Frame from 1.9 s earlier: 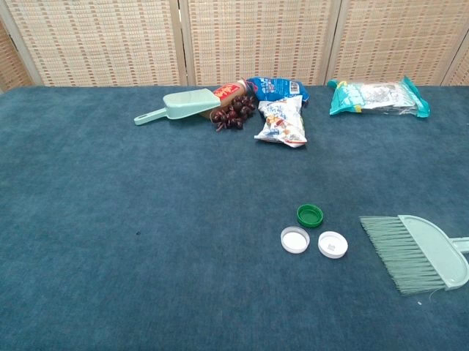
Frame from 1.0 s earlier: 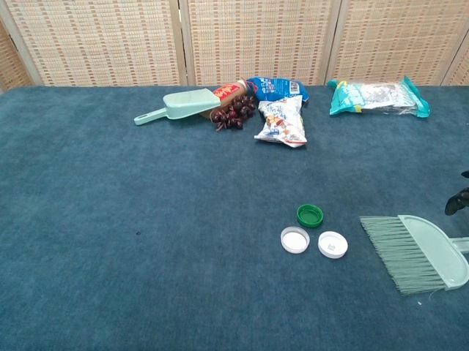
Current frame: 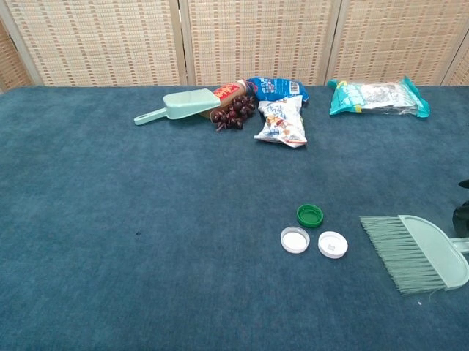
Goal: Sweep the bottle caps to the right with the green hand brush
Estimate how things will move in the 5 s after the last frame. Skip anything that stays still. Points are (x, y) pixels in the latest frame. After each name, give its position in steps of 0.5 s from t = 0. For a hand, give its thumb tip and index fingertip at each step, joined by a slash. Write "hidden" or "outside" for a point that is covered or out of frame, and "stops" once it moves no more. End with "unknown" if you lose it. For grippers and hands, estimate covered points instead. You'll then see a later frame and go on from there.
green hand brush: (424, 253) (424, 253) (425, 253) (426, 253) (421, 247) (419, 236) (429, 203) (393, 188) (332, 199) (302, 205) (329, 201)
white bottle cap with QR code: (333, 245) (333, 245) (333, 245) (333, 245) (333, 245) (333, 245) (333, 245) (333, 245) (333, 245) (333, 245) (345, 246)
five-fingered robot hand: (468, 260)/(462, 235) (468, 256)/(461, 236) (468, 255)/(462, 237) (468, 255)/(463, 238) (468, 249)/(462, 234) (468, 245)/(456, 230) outside (455, 163)/(443, 151) (386, 169)/(368, 155) (348, 174)/(327, 159) (375, 172)/(353, 157)

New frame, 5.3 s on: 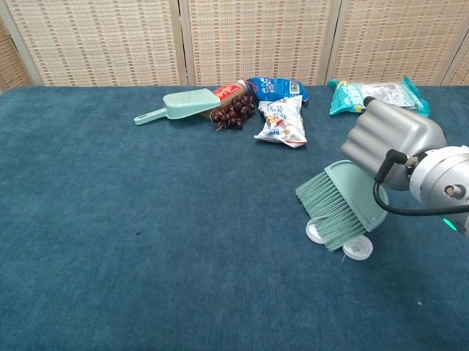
green hand brush: (350, 197) (403, 187) (451, 174) (435, 164) (369, 190) (359, 211) (406, 201) (452, 186) (468, 164) (466, 167) (461, 218)
translucent white bottle cap: (320, 231) (337, 226) (337, 226) (337, 226) hidden (341, 225) (365, 219) (421, 208) (444, 200) (437, 195) hidden
white bottle cap with QR code: (358, 247) (370, 252) (370, 252) (370, 252) (370, 252) (379, 250) (419, 252) (448, 254) stops
five-fingered robot hand: (396, 168)/(374, 154) (445, 160)/(430, 147) outside (468, 144)/(449, 129) (426, 165)/(406, 151) (411, 180)/(389, 166) (451, 173)/(437, 159) outside outside outside outside

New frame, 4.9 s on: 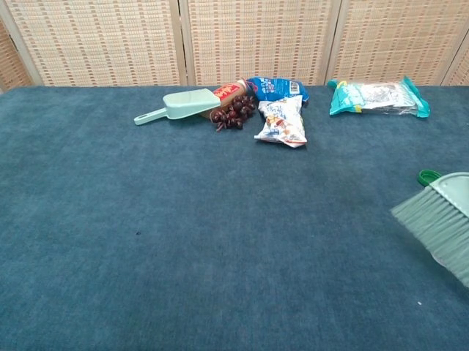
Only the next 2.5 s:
green hand brush: (459, 219) (467, 211) (468, 188) (453, 179) (385, 223) (374, 260)
white bottle cap with QR code: (449, 254) (445, 243) (447, 225) (449, 214) (449, 214) hidden
five-fingered robot hand: outside outside outside outside (446, 223)/(419, 196) (451, 268)/(388, 211)

